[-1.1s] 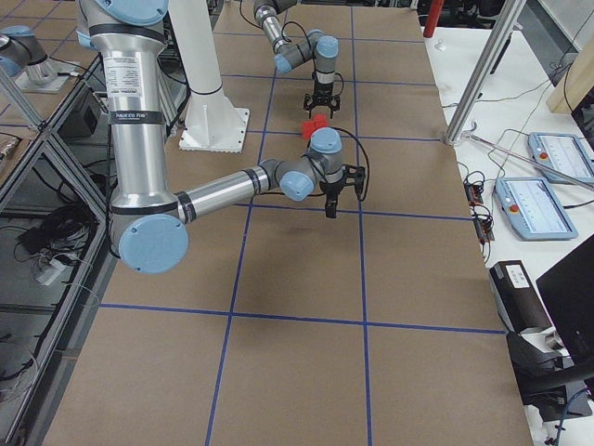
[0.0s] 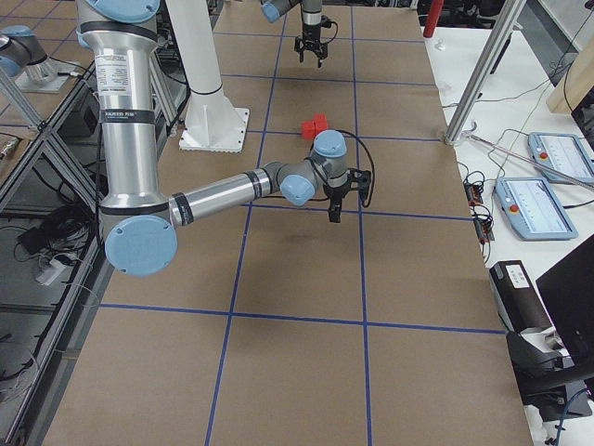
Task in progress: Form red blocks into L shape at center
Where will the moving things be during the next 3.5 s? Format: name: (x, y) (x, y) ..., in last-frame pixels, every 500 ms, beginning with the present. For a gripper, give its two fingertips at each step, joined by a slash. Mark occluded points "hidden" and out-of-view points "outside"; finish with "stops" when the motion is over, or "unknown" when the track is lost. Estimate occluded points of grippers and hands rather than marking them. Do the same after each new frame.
robot's left gripper: (302, 61)/(319, 66) (307, 28)/(317, 35) outside/(320, 7) outside stops
robot's right gripper: (341, 199)/(337, 221) (344, 216)/(340, 241) (329, 250)/(327, 278) (318, 271)/(320, 302) (321, 269)/(324, 300) (324, 265)/(328, 296) stops

